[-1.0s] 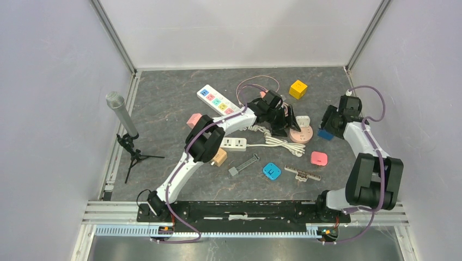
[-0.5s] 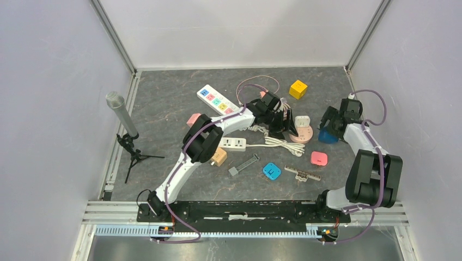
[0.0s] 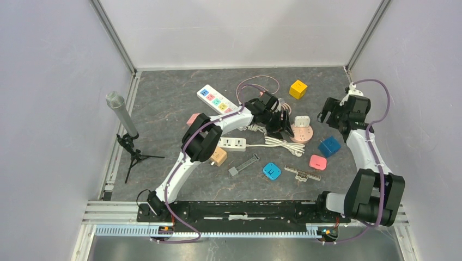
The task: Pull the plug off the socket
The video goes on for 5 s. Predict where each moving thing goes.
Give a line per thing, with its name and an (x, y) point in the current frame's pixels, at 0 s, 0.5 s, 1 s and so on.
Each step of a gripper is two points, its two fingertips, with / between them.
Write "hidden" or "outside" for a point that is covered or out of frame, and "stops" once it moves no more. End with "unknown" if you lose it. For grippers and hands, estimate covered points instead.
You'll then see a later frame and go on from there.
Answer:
round pink socket: (301, 133) (301, 133) (301, 133) (301, 133) (299, 133) (297, 134) (296, 135) (293, 134) (292, 134) (290, 134) (287, 134)
robot's left gripper: (282, 139)/(293, 136) (282, 139)/(292, 136) (282, 139)/(292, 135) (282, 138)/(292, 135) (282, 139)/(291, 135) (283, 138)/(289, 135) (282, 138)/(289, 135) (282, 134)/(290, 131) (280, 133)/(287, 131) stops
robot's right gripper: (318, 116)/(335, 122) (298, 118)/(311, 118) (295, 114)/(306, 116) (297, 111)/(313, 114) (291, 115)/(301, 115) (294, 122)/(301, 119) (294, 124)/(299, 121) (298, 124)/(300, 123) (296, 123)/(298, 123) stops

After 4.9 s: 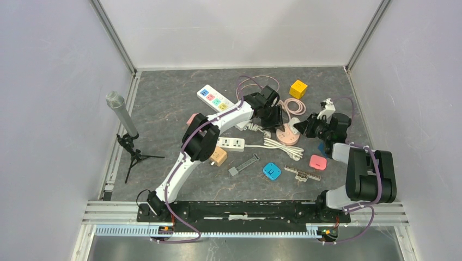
white plug adapter: (295, 125) (294, 125) (293, 125) (292, 113) (304, 114) (309, 118) (307, 122) (310, 120) stops
robot's left gripper: (276, 133)/(284, 132) (275, 135)/(283, 134) (274, 134)/(282, 133) (275, 134)/(282, 134) (275, 134)/(289, 134) (266, 129)/(283, 132) (256, 110)/(274, 114) (223, 99)/(242, 98) (204, 87)/(226, 86) (174, 88)/(197, 86) (120, 103)/(144, 98)
robot's right gripper: (294, 125)/(296, 125) (293, 124)/(295, 124) (293, 124)/(295, 124) (294, 113)/(295, 113) (304, 113)/(306, 113) (309, 117)/(311, 118) (307, 118)/(313, 121) (311, 118)/(320, 123) (319, 103)/(334, 109) (343, 88)/(367, 95) (381, 70)/(413, 81)

